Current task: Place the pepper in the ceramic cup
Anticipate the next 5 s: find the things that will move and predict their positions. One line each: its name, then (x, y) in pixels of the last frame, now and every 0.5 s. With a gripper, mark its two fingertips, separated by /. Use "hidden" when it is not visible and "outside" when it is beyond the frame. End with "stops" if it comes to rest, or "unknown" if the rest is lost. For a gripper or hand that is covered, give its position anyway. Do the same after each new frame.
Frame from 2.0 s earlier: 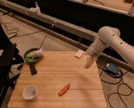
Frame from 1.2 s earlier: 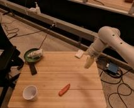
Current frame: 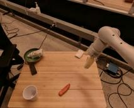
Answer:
robot's right gripper: (86, 68)/(86, 56) (81, 68)/(78, 56) (72, 75)/(65, 64) (70, 81)/(63, 69) (71, 81)/(63, 70) (68, 86)/(60, 75) (65, 93)/(58, 80) (66, 95)/(58, 82) (67, 95)/(59, 82) (64, 95)/(59, 86) (63, 92)/(61, 90)

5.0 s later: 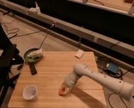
red pepper: (64, 90) (65, 88) (65, 85) (61, 77) (53, 72) (46, 70) (44, 69) (37, 74) (30, 82) (31, 92) (32, 92)
robot's right gripper: (63, 92)/(61, 90) (64, 91)/(63, 90) (64, 88)/(63, 87) (60, 79)/(59, 78) (51, 72)/(50, 71) (45, 72)/(45, 72) (44, 71)/(44, 71) (34, 75)/(34, 74) (29, 84)/(28, 83) (30, 94)/(29, 93) (31, 94)/(30, 93)

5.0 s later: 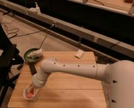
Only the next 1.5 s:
red pepper: (32, 92) (31, 91) (30, 92) (30, 94)
robot's right gripper: (31, 94)/(30, 93) (31, 94)/(28, 92) (33, 99)/(24, 89) (34, 99)/(23, 87)

